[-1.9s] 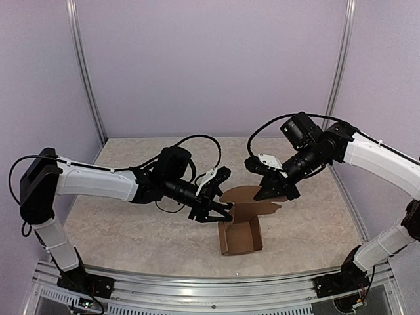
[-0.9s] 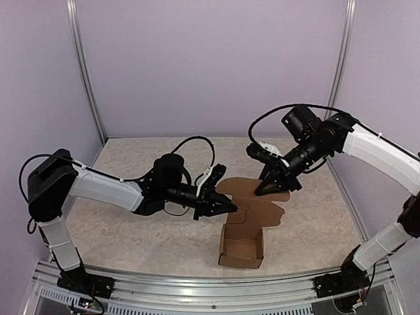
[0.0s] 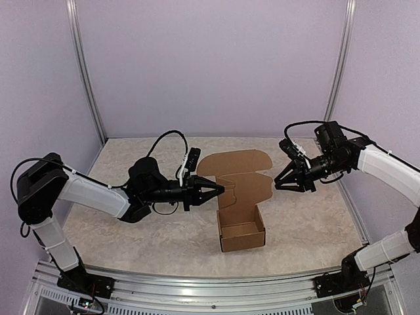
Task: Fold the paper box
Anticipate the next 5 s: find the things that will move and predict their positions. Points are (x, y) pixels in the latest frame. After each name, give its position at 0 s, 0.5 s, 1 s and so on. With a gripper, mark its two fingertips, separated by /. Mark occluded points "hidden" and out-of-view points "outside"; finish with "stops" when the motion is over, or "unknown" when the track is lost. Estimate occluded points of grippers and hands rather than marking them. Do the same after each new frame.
brown cardboard box: (240, 199) (241, 188) (243, 182) (248, 176) (249, 168) (242, 164) (234, 178) (236, 178) (238, 176) (239, 175) (239, 172)
robot's left gripper: (223, 188)/(223, 189) (225, 180)/(225, 180) (226, 176)/(226, 176) (230, 171)/(230, 171) (233, 164)/(234, 164) (227, 160)/(227, 160) (218, 167)/(218, 168) (221, 167)/(221, 167) (225, 165)/(225, 165) stops
robot's right gripper: (276, 187)/(276, 182) (265, 181)/(264, 175) (265, 165)/(268, 157) (261, 168)/(263, 164) (260, 159)/(261, 158) (270, 145)/(275, 139) (273, 163)/(274, 158) (265, 177)/(261, 171) (261, 176)/(256, 170) (264, 176)/(257, 170) (258, 170)/(257, 166)

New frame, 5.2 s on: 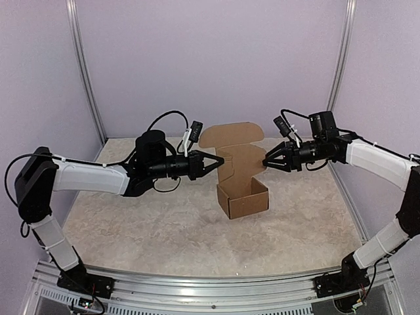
brown cardboard box: (239, 170) (233, 170) (233, 172) (234, 172) (236, 171) (237, 172) (232, 175) (228, 177) (234, 180) stops
robot's left gripper: (222, 160)/(222, 161) (216, 160)/(217, 161) (218, 164)/(218, 164) (217, 162)/(218, 162) (221, 164)/(222, 164) (223, 164)/(224, 164) (214, 167)/(214, 167) (213, 166)/(213, 166) (221, 169)/(221, 169) (221, 166)/(221, 166) (221, 164)/(222, 166)
robot's right gripper: (264, 162)/(264, 158) (267, 161)/(268, 158) (260, 162)/(259, 159) (255, 162)/(255, 161) (248, 164)/(249, 163) (243, 167)/(245, 164) (266, 162)/(267, 158) (266, 163)/(266, 157) (250, 171)/(248, 166) (248, 167)/(247, 166) (244, 165)/(244, 165)

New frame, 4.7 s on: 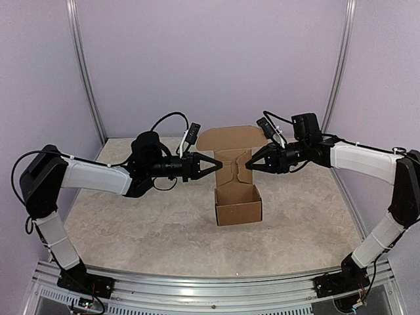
brown cardboard box: (235, 175) (232, 178) (234, 182) (232, 188) (231, 193) (230, 188) (230, 180) (228, 181) (224, 194) (223, 194) (221, 198)
robot's left gripper: (222, 165)/(222, 165) (211, 165)/(214, 167) (202, 149)/(204, 150) (204, 156)/(204, 156) (209, 161)/(209, 161) (212, 158)/(213, 158) (217, 153)/(223, 154) (156, 113)/(167, 121) (194, 149)/(197, 159) (204, 158)/(206, 164) (206, 159)/(207, 168)
robot's right gripper: (246, 166)/(245, 165) (243, 168)/(243, 167) (244, 170)/(244, 170) (253, 154)/(253, 142) (236, 158)/(235, 140) (232, 156)/(232, 156) (233, 152)/(233, 152) (235, 152)/(235, 152) (231, 160)/(231, 160) (230, 161)/(230, 160) (227, 164)/(227, 163)

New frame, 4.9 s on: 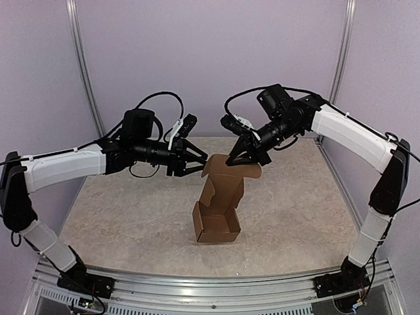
brown cardboard box: (222, 198) (221, 199) (220, 201) (221, 204) (219, 203) (217, 198) (218, 190) (227, 187) (225, 192) (221, 198) (223, 198)
robot's left gripper: (207, 158)/(209, 166) (204, 161)/(205, 169) (212, 167)/(212, 170) (214, 170)/(214, 170) (208, 168)/(208, 169) (205, 164)/(205, 164) (206, 157)/(206, 157) (214, 156)/(215, 157) (209, 159)/(210, 159) (208, 165)/(208, 165) (210, 164)/(210, 165)
robot's right gripper: (228, 163)/(227, 163) (226, 165)/(226, 164) (226, 167)/(225, 166) (227, 170)/(226, 169) (257, 149)/(255, 142) (262, 168)/(261, 160) (248, 171)/(247, 165) (244, 157)/(244, 157) (263, 147)/(265, 144) (264, 157)/(264, 151) (254, 169)/(252, 161)

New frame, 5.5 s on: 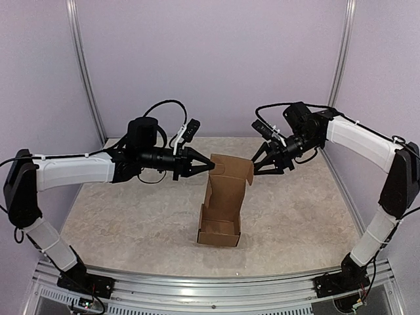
brown cardboard box: (224, 200) (226, 201) (227, 199) (227, 204) (228, 209) (230, 206) (239, 203) (241, 204) (244, 207) (245, 207) (242, 211)
robot's left gripper: (214, 166)/(214, 166) (215, 166)/(215, 167) (216, 164)/(216, 165) (219, 171)/(219, 172) (219, 173)/(219, 173) (216, 167)/(220, 173) (208, 180)/(220, 188) (215, 195)/(231, 203) (199, 162)/(222, 173) (201, 179)/(223, 189) (202, 227)/(221, 233)
robot's right gripper: (253, 173)/(250, 166) (247, 167)/(246, 165) (247, 165)/(247, 164) (241, 171)/(241, 170) (242, 176)/(242, 174) (243, 175)/(243, 174) (249, 178)/(250, 171) (249, 178)/(251, 171) (262, 181)/(265, 166) (259, 175)/(263, 161) (256, 180)/(256, 178)

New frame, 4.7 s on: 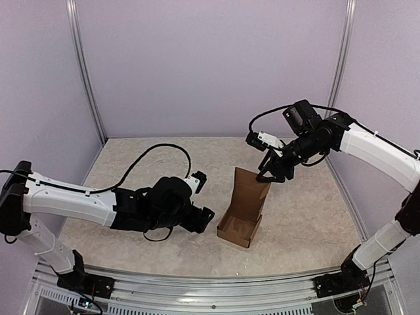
brown cardboard box: (245, 207) (241, 213) (232, 225) (226, 230) stops
robot's left gripper: (193, 203)/(214, 214) (203, 233)/(221, 238) (180, 235)/(197, 234) (159, 217)/(178, 215) (181, 212)/(201, 211) (208, 213)/(228, 214) (211, 222)/(229, 228) (208, 214)/(223, 226) (194, 223)/(211, 237) (182, 231)/(201, 240) (177, 237)/(192, 247)
robot's right gripper: (257, 179)/(260, 169) (252, 184)/(252, 182) (237, 205)/(237, 204) (233, 230)/(232, 221) (237, 252)/(232, 235) (238, 244)/(235, 228) (248, 233)/(243, 218) (232, 219)/(233, 206) (233, 225)/(234, 215) (240, 219)/(241, 214) (243, 204)/(244, 196)

